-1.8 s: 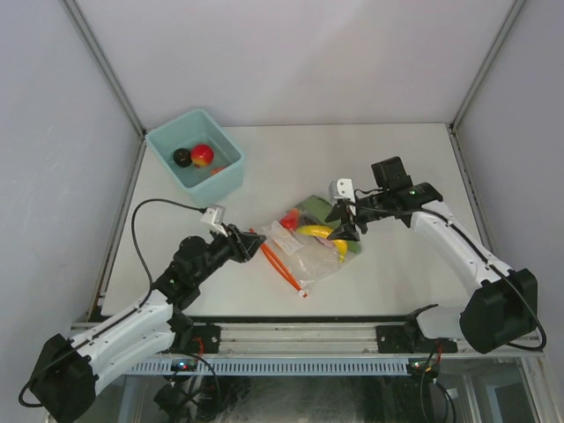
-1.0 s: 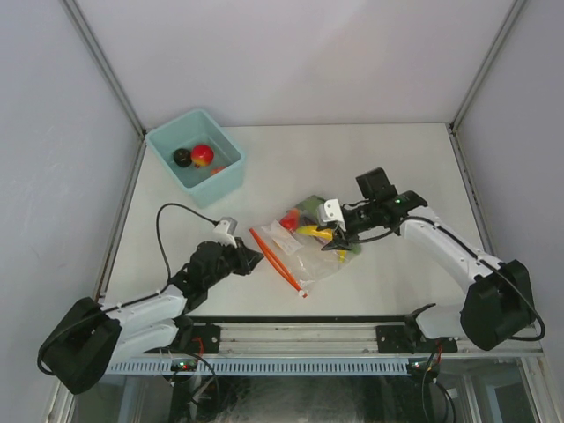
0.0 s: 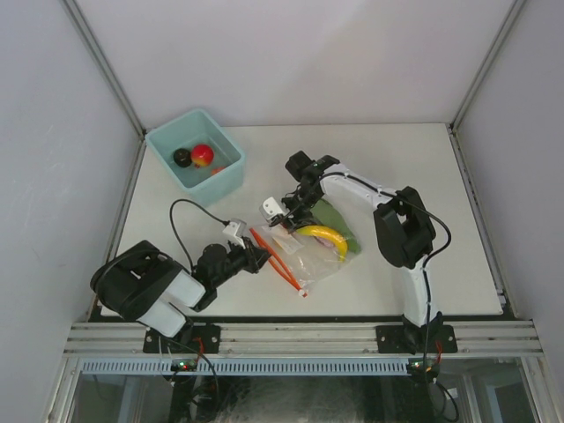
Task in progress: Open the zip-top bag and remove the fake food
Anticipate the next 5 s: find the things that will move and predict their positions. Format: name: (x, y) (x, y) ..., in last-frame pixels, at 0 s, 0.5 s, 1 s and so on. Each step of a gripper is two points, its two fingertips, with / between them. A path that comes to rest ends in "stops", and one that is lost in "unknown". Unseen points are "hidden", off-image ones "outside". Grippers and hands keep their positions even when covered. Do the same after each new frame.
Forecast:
yellow toy banana: (326, 237) (326, 238) (327, 244) (324, 250) (323, 250) (321, 252) (319, 256) stops
small round orange toy fruit: (281, 233) (279, 240) (279, 244) (279, 246) (279, 249) (279, 250) (281, 251) (279, 251) (274, 252) hidden hidden
green toy leafy vegetable: (333, 224) (333, 224) (335, 227) (337, 230) stops
robot's left gripper: (272, 250)/(273, 250) (271, 246)/(279, 254) (270, 245)/(282, 257) (270, 240)/(284, 254) (275, 237)/(286, 249) (278, 239)/(290, 254) (278, 236)/(292, 253) (277, 238)/(288, 252) (276, 249)/(288, 260) (265, 255)/(279, 260) (245, 230)/(260, 230)
robot's right gripper: (289, 233)/(284, 226) (289, 234)/(286, 231) (291, 247)/(289, 244) (289, 248)/(287, 246) (295, 238)/(293, 234) (291, 236)/(286, 228) (289, 246)/(288, 243) (290, 242)/(289, 240) (310, 234)/(309, 232) (324, 236)/(323, 234) (329, 238)/(328, 236)

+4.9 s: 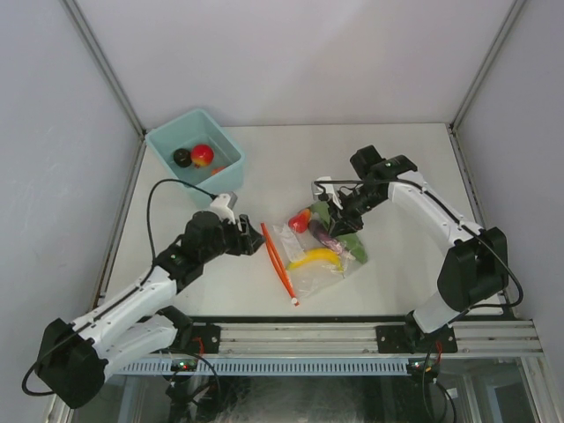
robot's left gripper: (248, 236)/(264, 238) (225, 200)/(241, 196) (201, 177)/(220, 171) (183, 157)/(202, 149) (172, 153)/(190, 146) (160, 159)/(186, 146) (161, 159)/(186, 144) (175, 160)/(200, 148) (224, 179)/(247, 186) (230, 198)/(251, 209) (243, 214)/(259, 224)
robot's right gripper: (329, 237)/(328, 235) (330, 237)/(329, 235) (331, 237)/(330, 234) (334, 234)/(333, 232) (335, 233)/(335, 230) (337, 231)/(337, 229) (337, 232)/(337, 229) (337, 232)/(337, 230) (336, 231)/(336, 228) (336, 244)/(334, 236) (337, 255)/(333, 242)

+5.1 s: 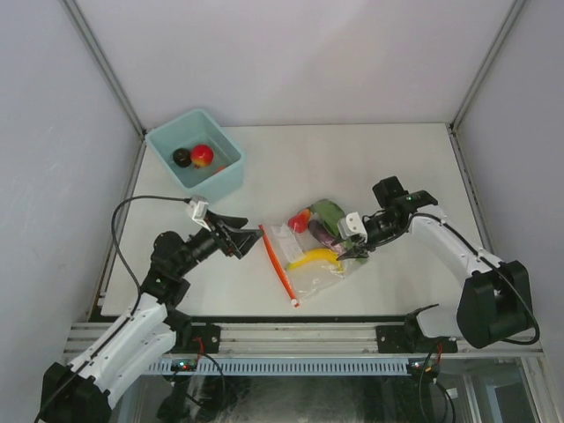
yellow toy banana: (316, 256) (316, 256) (316, 257) (316, 258) (316, 260) (317, 262) (316, 261) (308, 263) (293, 270) (279, 276) (262, 268)
robot's left gripper: (248, 220)/(262, 230) (259, 251)/(260, 252) (265, 269)/(265, 269) (280, 266)/(282, 267) (287, 263)/(294, 270) (291, 261)/(300, 273) (298, 260)/(304, 267) (291, 262)/(297, 267) (274, 272)/(280, 276) (264, 280)/(270, 283) (243, 284)/(251, 287)
robot's right gripper: (335, 259)/(331, 247) (328, 262)/(324, 251) (329, 259)/(325, 249) (331, 262)/(328, 253) (331, 262)/(328, 254) (330, 263)/(328, 256) (331, 262)/(329, 256) (338, 254)/(337, 247) (342, 250)/(341, 244) stops

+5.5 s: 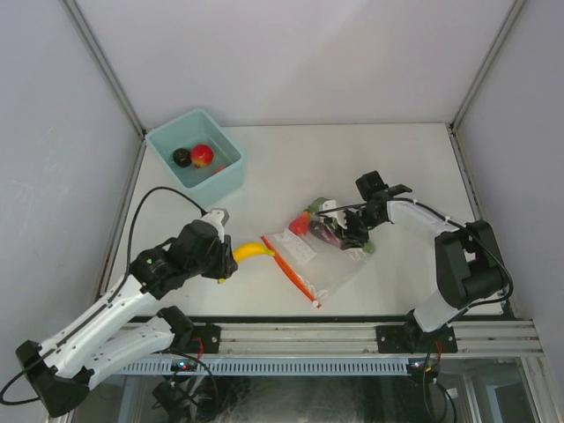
yellow toy banana: (245, 254) (228, 202) (214, 172) (202, 158) (192, 149) (188, 143) (189, 141) (196, 140) (198, 159) (198, 171) (196, 170)
robot's left gripper: (227, 265)/(235, 266) (217, 219)/(224, 218) (205, 191)/(211, 188) (192, 178)/(198, 174) (187, 172)/(193, 167) (183, 163)/(189, 158) (184, 162)/(191, 157) (190, 160)/(196, 156) (190, 163)/(196, 158) (181, 166)/(201, 148) (167, 153)/(190, 137)

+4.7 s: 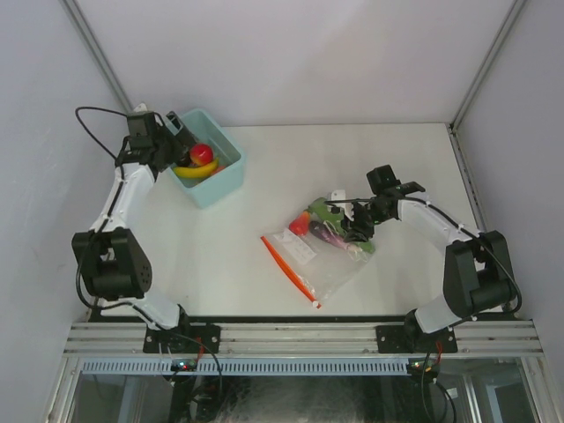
robot's left gripper: (175, 158)/(197, 140) (162, 156)/(187, 142) (171, 169)/(194, 162) (219, 190)/(237, 194) (257, 227)/(271, 233) (273, 245)/(281, 248) (277, 248)/(283, 251) (276, 252)/(282, 253) (276, 253)/(281, 255) (276, 257)/(278, 258) (272, 269)/(273, 269)
robot's right gripper: (344, 240)/(345, 233) (343, 238)/(343, 231) (341, 238)/(340, 229) (342, 231)/(340, 215) (337, 251)/(329, 223) (339, 257)/(333, 230) (343, 253)/(338, 227) (347, 253)/(341, 228) (354, 254)/(344, 228) (353, 250)/(343, 229) (341, 242)/(334, 231)

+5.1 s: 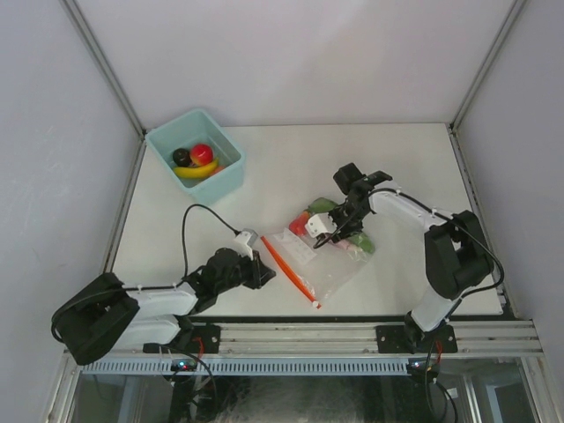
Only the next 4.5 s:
clear zip-top bag with orange zipper: (318, 250) (319, 249) (319, 248) (319, 247) (320, 246) (321, 242) (319, 239) (317, 238) stops
red toy pepper: (300, 223) (300, 222) (300, 221) (299, 224) (300, 221) (301, 220) (300, 217) (299, 216) (292, 218) (288, 221)
purple toy eggplant: (327, 234) (321, 240) (315, 245) (314, 241) (314, 241) (310, 236) (305, 235) (302, 236) (292, 240) (281, 245)
robot's left gripper: (273, 272)/(275, 272) (286, 263)/(288, 264) (294, 251)/(298, 251) (297, 253)/(302, 252) (294, 253)/(302, 252) (301, 243)/(312, 241) (300, 240)/(310, 239) (297, 238)/(310, 238) (290, 241)/(298, 242) (278, 252)/(286, 251)
robot's right gripper: (340, 238)/(335, 230) (336, 238)/(335, 237) (324, 253)/(323, 251) (326, 234)/(326, 231) (322, 232)/(323, 230) (318, 233)/(318, 231) (314, 235)/(315, 234) (315, 235)/(315, 233) (321, 231)/(322, 230) (326, 228)/(327, 227)

